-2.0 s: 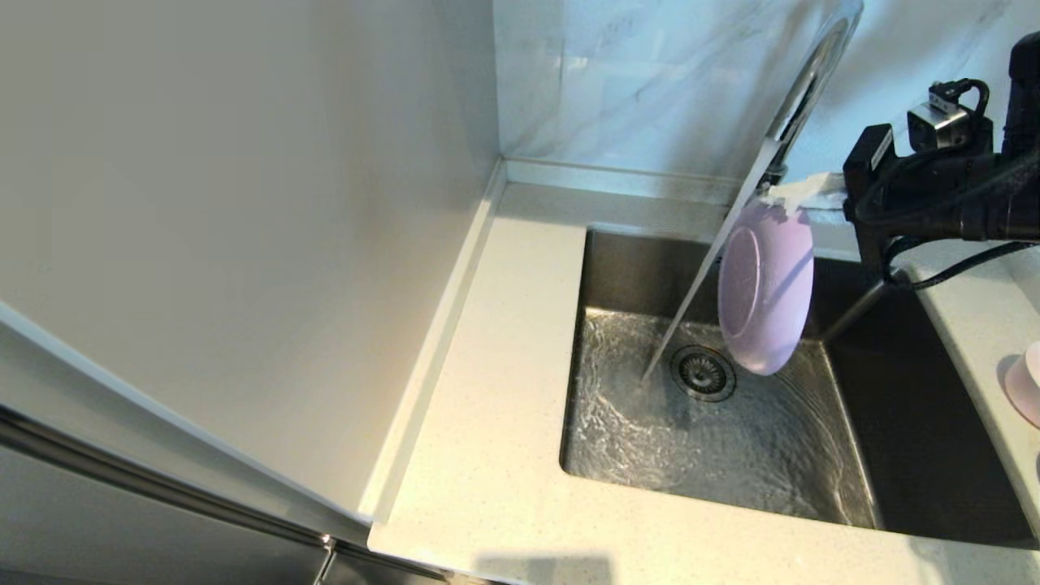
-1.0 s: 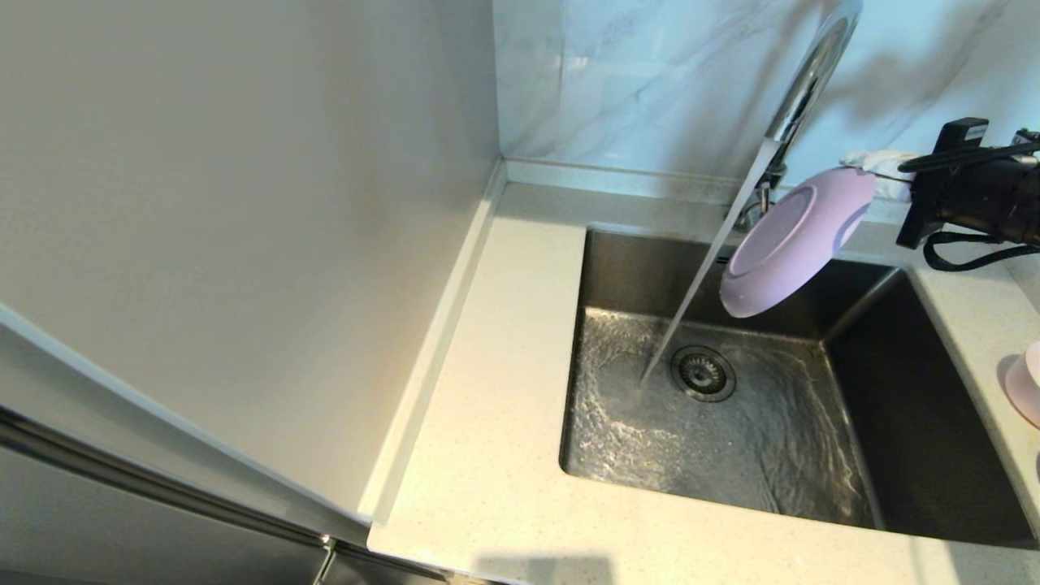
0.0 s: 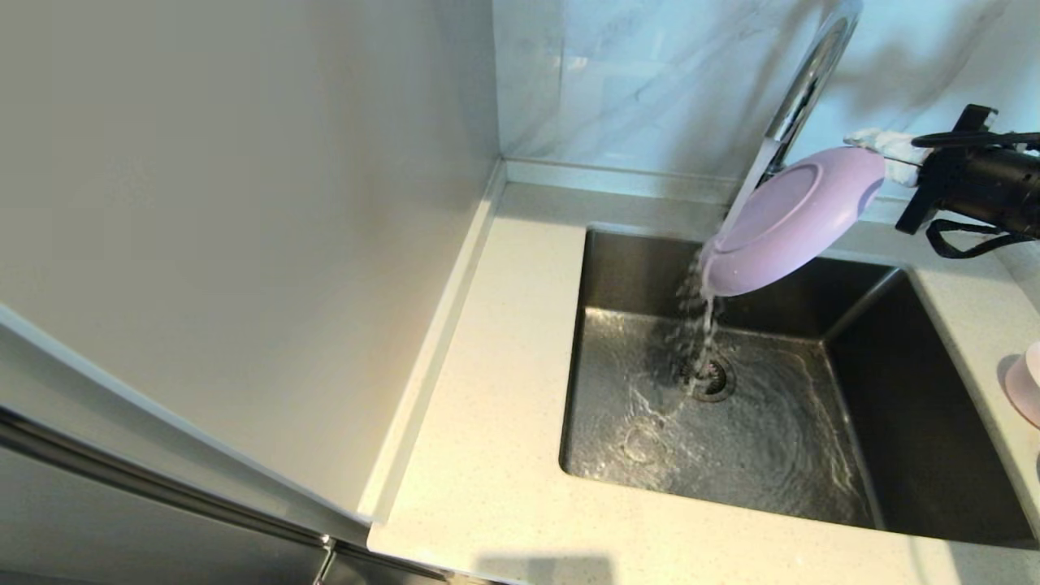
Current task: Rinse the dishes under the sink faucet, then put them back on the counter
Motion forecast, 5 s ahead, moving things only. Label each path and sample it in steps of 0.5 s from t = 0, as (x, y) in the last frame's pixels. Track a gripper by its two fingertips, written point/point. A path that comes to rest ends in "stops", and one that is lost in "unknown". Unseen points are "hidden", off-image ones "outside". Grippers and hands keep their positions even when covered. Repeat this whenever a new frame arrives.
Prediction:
purple plate: (791, 221) (773, 236) (759, 245) (748, 243) (743, 240) (782, 236) (822, 232) (809, 282) (777, 353) (745, 423) (743, 427)
robot's right gripper: (840, 150)/(838, 154) (814, 165)/(812, 168) (795, 175)/(794, 179) (781, 172)/(780, 175) (772, 173)/(771, 177) (783, 174)/(782, 177) (876, 173)/(874, 176) (909, 213)/(909, 218) (922, 191)/(921, 193) (943, 169)/(942, 172) (924, 305)/(925, 306)

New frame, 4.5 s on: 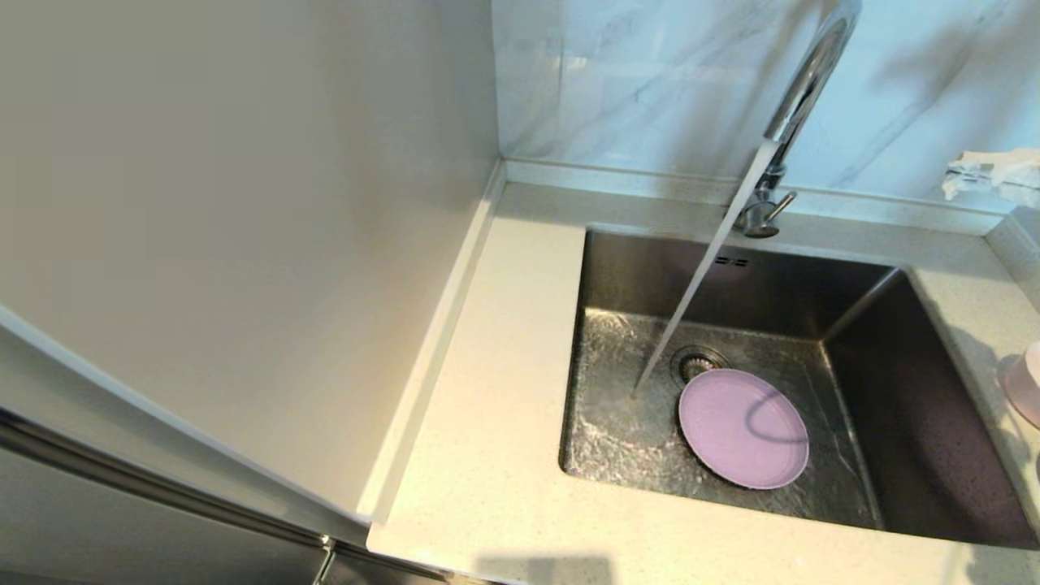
robot's right gripper: (943, 172)/(942, 175) (926, 317)/(926, 318) (896, 303)/(897, 303) (902, 317)/(904, 317) (863, 364)/(865, 363) (851, 388)/(852, 387) (824, 402)/(847, 381) (809, 410)/(850, 395) (781, 413)/(825, 398) (770, 416)/(814, 401) (764, 420)/(807, 404)

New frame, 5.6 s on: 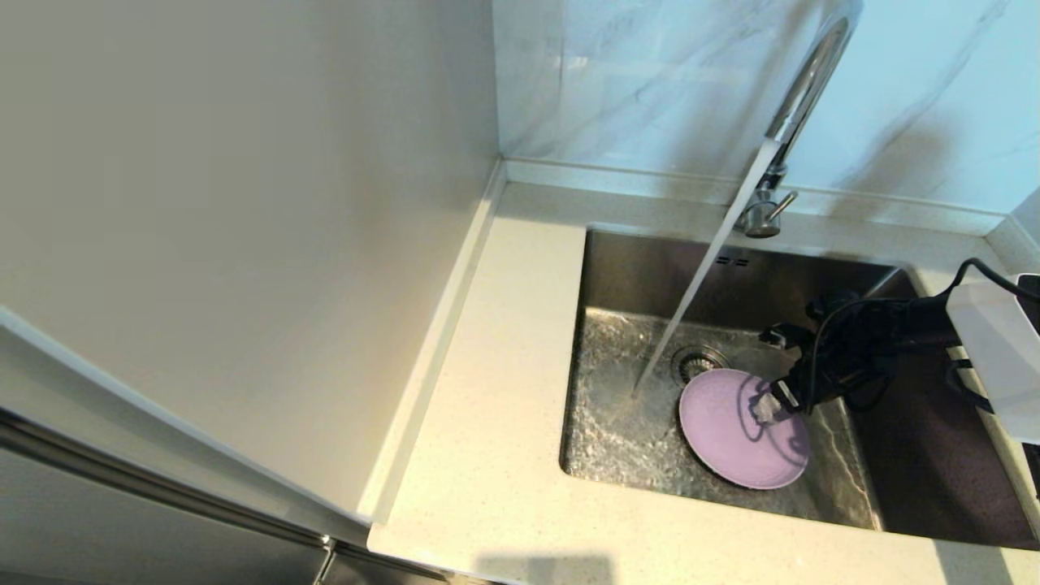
purple plate: (743, 427) (737, 423) (748, 405) (766, 388) (795, 366) (842, 326) (925, 240) (981, 172) hidden hidden (1037, 98)
robot's right gripper: (763, 416)/(799, 402) (778, 410)/(781, 409) (795, 390)/(796, 389) (822, 369)/(823, 368) (847, 355)/(848, 354) (913, 317)/(915, 316) (1021, 219)/(1024, 219) outside outside outside outside

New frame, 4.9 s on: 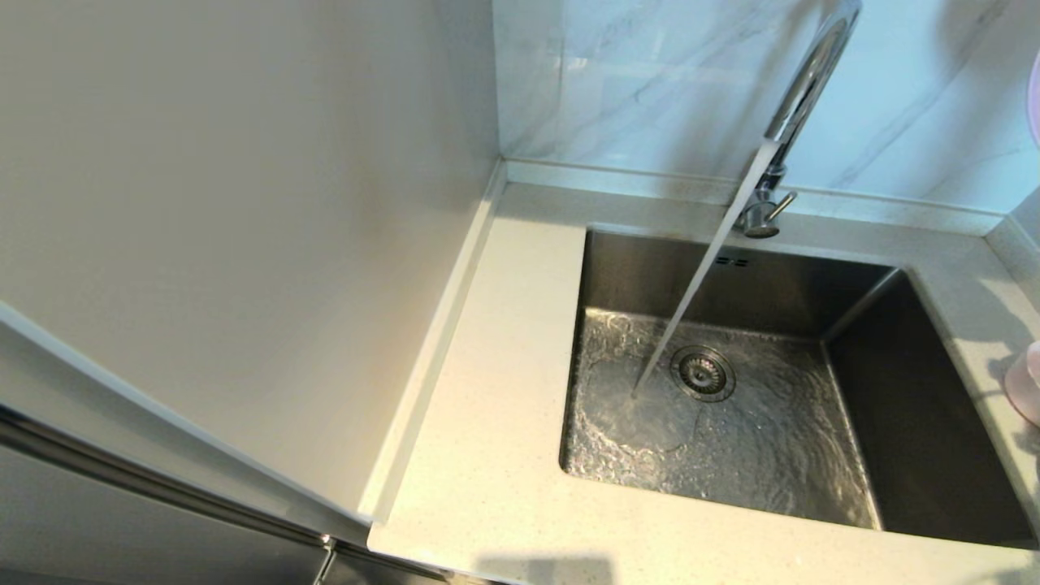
purple plate: (1037, 98) hidden hidden (1034, 42) hidden (1029, 37) (1026, 35) (1024, 100) (1015, 162) (1005, 220) (989, 246)

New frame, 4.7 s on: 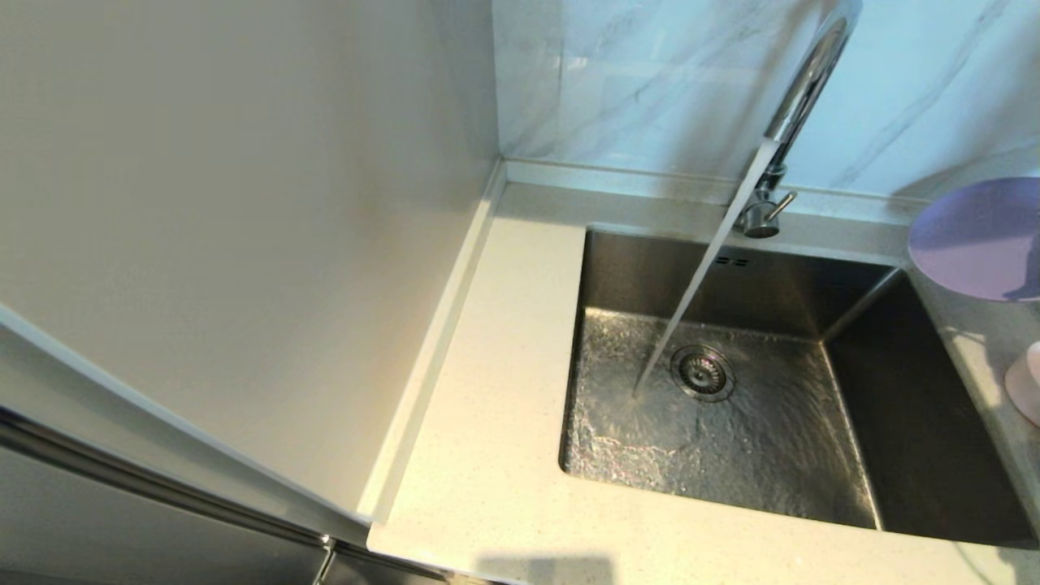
purple plate: (1001, 239) (983, 249) (975, 256) (977, 261) (972, 269) stops
robot's right gripper: outside outside outside outside outside outside outside outside outside outside (1027, 365)/outside

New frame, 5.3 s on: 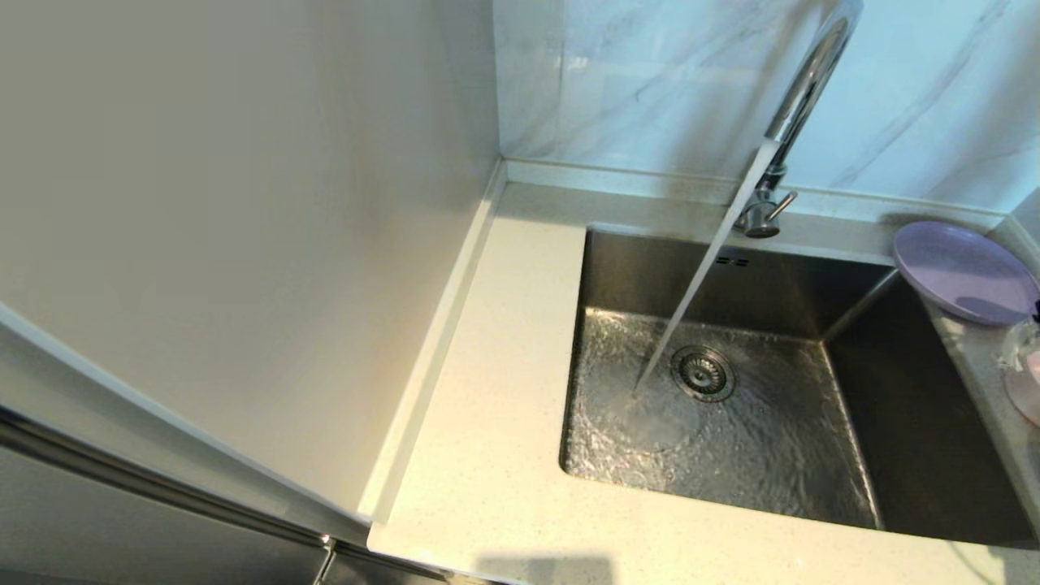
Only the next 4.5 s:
pale pink bowl: (1032, 385) (1032, 385) (1032, 385) (1034, 364) (1036, 340) (1035, 334) (984, 309) (875, 302) (777, 318) (723, 277)
robot's right gripper: (1005, 366)/outside (976, 363)/outside (979, 369)/outside (1016, 375)/(1018, 375) (1038, 357)/outside outside (975, 319)/(976, 318) (871, 317)/(871, 316) (784, 340)/(784, 339) (713, 293)/(714, 292)

